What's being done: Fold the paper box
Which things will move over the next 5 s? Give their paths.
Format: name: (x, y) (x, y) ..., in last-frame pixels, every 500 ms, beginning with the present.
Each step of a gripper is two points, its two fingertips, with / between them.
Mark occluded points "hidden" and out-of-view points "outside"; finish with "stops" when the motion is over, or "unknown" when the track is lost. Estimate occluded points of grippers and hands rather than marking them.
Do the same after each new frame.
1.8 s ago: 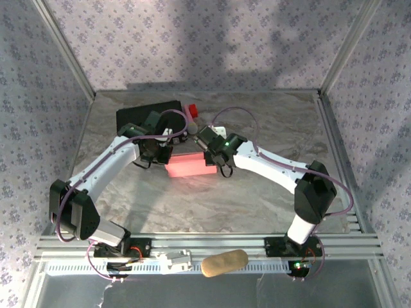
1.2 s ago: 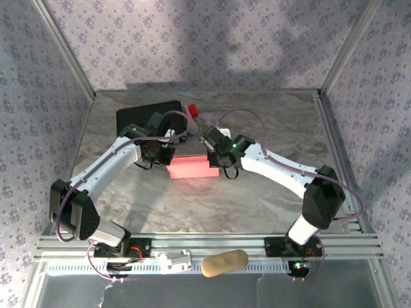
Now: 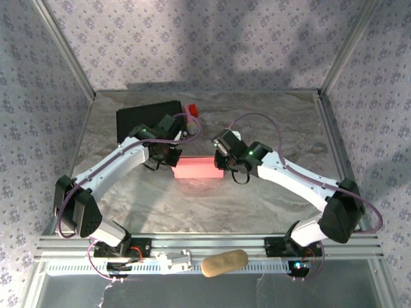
robot's left gripper: (170, 160)/(170, 160) (170, 160)/(170, 160) (172, 160)/(172, 160) (172, 160)/(172, 160) (172, 161)/(172, 161) (172, 162)/(172, 162) (172, 162)/(172, 162) (173, 162)/(173, 162) (174, 160)/(174, 160) (177, 160)/(177, 160) (174, 159)/(179, 159)
robot's right gripper: (219, 160)/(226, 161) (226, 150)/(238, 163) (222, 152)/(227, 171) (218, 154)/(221, 167) (218, 157)/(220, 167) (218, 158)/(220, 166) (218, 157)/(219, 166) (218, 157)/(220, 165) (219, 157)/(221, 167) (221, 160)/(223, 168) (223, 159)/(224, 166)

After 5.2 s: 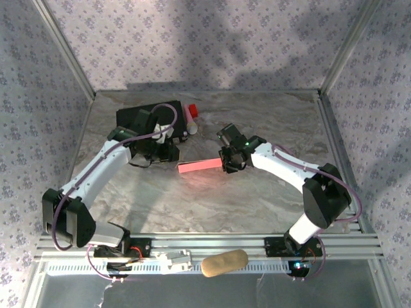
pink paper box: (201, 166) (201, 164) (201, 164) (202, 164) (201, 164) (201, 164) (201, 163) (201, 162) (201, 162) (201, 157) (200, 152)
robot's left gripper: (173, 159)/(179, 158) (176, 164)/(180, 165) (173, 164)/(179, 166) (171, 163)/(179, 167) (167, 166)/(175, 170) (173, 161)/(177, 163) (177, 163)/(177, 163) (177, 163)/(177, 163) (177, 162)/(177, 162) (176, 156)/(176, 156) (176, 147)/(176, 147)
robot's right gripper: (223, 159)/(224, 166) (222, 158)/(224, 164) (222, 158)/(223, 164) (222, 158)/(223, 164) (222, 158)/(223, 164) (222, 158)/(223, 164) (222, 158)/(223, 164) (221, 157)/(222, 163) (221, 157)/(222, 163) (221, 153)/(221, 160) (220, 148)/(220, 154)

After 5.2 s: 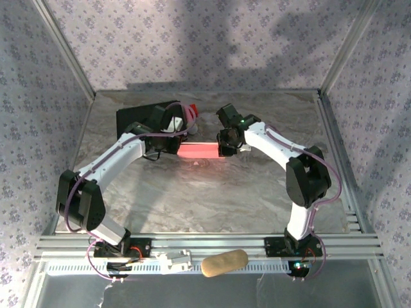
pink paper box: (200, 151) (200, 150) (200, 150) (200, 150) (199, 149) (199, 149) (200, 148) (199, 147) (199, 146) (199, 144) (201, 142)
robot's left gripper: (175, 147)/(175, 147) (174, 146)/(174, 146) (174, 145)/(174, 145) (174, 145)/(174, 145) (174, 146)/(174, 146) (175, 146)/(175, 146) (175, 145)/(175, 145) (173, 144)/(173, 144) (174, 145)/(174, 145) (173, 139)/(173, 139) (175, 133)/(175, 133)
robot's right gripper: (219, 147)/(220, 153) (219, 147)/(219, 152) (219, 146)/(219, 152) (219, 146)/(219, 152) (219, 146)/(219, 152) (219, 146)/(219, 152) (219, 145)/(220, 151) (218, 145)/(219, 150) (218, 144)/(219, 150) (218, 141)/(219, 151) (220, 132)/(224, 146)

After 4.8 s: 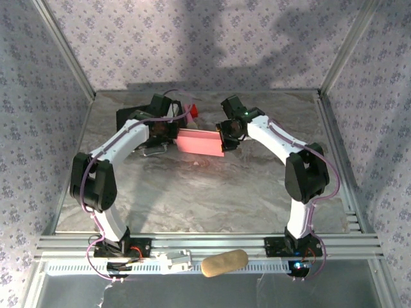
robot's right gripper: (219, 135)/(222, 148) (227, 128)/(232, 145) (225, 127)/(229, 141) (236, 122)/(242, 124) (232, 135)/(237, 133) (230, 133)/(234, 132) (232, 133)/(237, 131) (231, 131)/(235, 129) (232, 130)/(233, 130) (230, 129)/(230, 129) (229, 131)/(229, 131)

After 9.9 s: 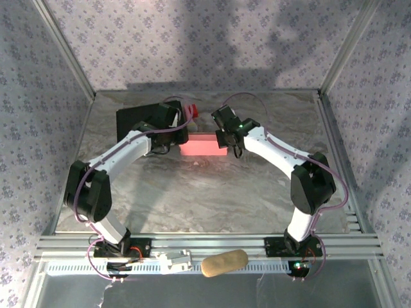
pink paper box: (203, 144) (199, 146) (195, 148) stops
robot's left gripper: (179, 138)/(185, 138) (174, 143)/(184, 140) (171, 144)/(183, 140) (167, 144)/(181, 142) (158, 144)/(171, 135) (167, 153)/(170, 137) (171, 153)/(172, 141) (172, 150)/(172, 144) stops
robot's right gripper: (227, 138)/(227, 138) (223, 138)/(223, 138) (220, 138)/(220, 138) (217, 139)/(217, 139) (217, 139)/(217, 139) (216, 139)/(216, 139) (216, 139)/(216, 139) (216, 139)/(216, 139) (217, 151)/(221, 150) (220, 138)/(231, 146) (211, 133)/(216, 146)

